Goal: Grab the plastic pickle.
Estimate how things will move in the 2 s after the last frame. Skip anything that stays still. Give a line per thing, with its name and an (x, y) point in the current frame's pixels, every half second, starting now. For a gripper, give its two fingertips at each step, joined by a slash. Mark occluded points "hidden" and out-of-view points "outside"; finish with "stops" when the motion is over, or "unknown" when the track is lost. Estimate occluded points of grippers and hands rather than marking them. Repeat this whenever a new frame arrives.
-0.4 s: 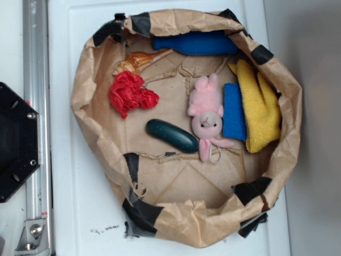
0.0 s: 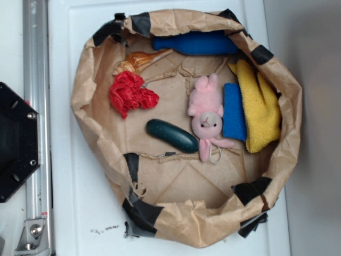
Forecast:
black robot gripper: outside (114, 69)/(112, 122) (140, 79)/(136, 130) (165, 90)/(161, 139) (180, 96)/(176, 144)

